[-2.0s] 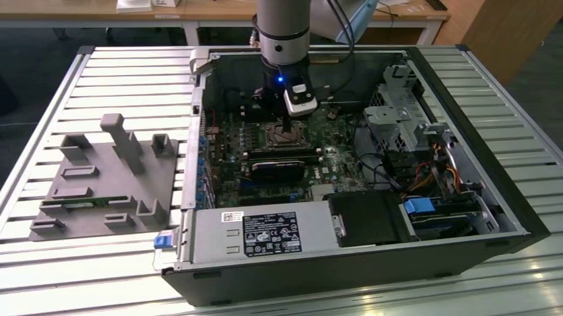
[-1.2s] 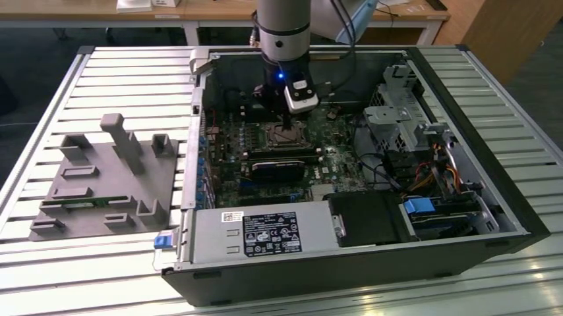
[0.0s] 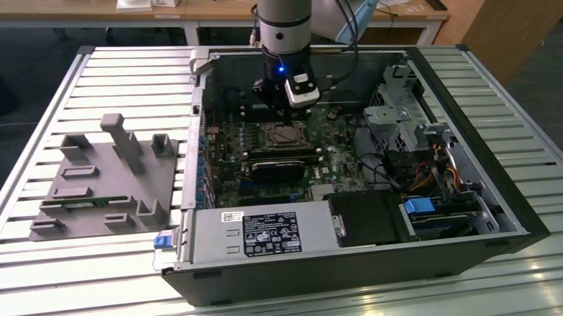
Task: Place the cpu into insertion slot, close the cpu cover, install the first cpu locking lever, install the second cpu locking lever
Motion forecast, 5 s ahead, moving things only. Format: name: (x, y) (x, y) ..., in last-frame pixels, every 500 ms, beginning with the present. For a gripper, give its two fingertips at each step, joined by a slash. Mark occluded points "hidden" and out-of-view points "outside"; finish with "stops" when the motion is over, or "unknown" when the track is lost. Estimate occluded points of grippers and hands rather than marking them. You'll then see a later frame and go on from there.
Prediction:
gripper: (288, 127)/(287, 127) (288, 127)/(287, 127) (288, 129)/(288, 129) (289, 132)/(288, 132) (289, 136)/(289, 136) (290, 139)/(290, 139) (291, 142)/(290, 142) (290, 143)/(290, 143) (287, 143)/(287, 143) stops

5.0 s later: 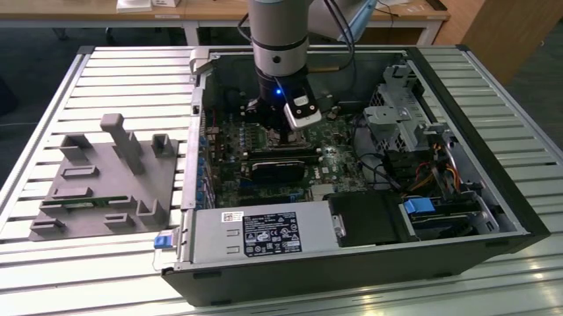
gripper: (284, 145)/(284, 145) (284, 146)/(283, 146) (283, 145)/(283, 145) (283, 144)/(283, 144) (283, 145)/(283, 145) (283, 147)/(283, 147) (282, 148)/(282, 148) (281, 147)/(280, 147) (279, 147)/(278, 147) (276, 148)/(275, 148) (271, 148)/(271, 148)

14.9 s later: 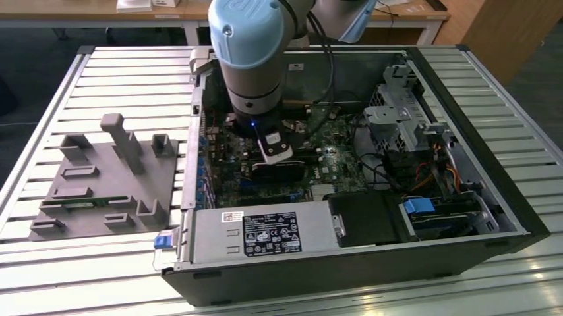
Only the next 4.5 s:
gripper: (264, 148)/(263, 148) (264, 146)/(263, 146) (264, 144)/(264, 144) (270, 143)/(270, 143) (280, 142)/(279, 142) (286, 142)/(285, 142) (287, 142)/(286, 142) (287, 139)/(287, 139) (287, 136)/(286, 136) (287, 135)/(287, 135)

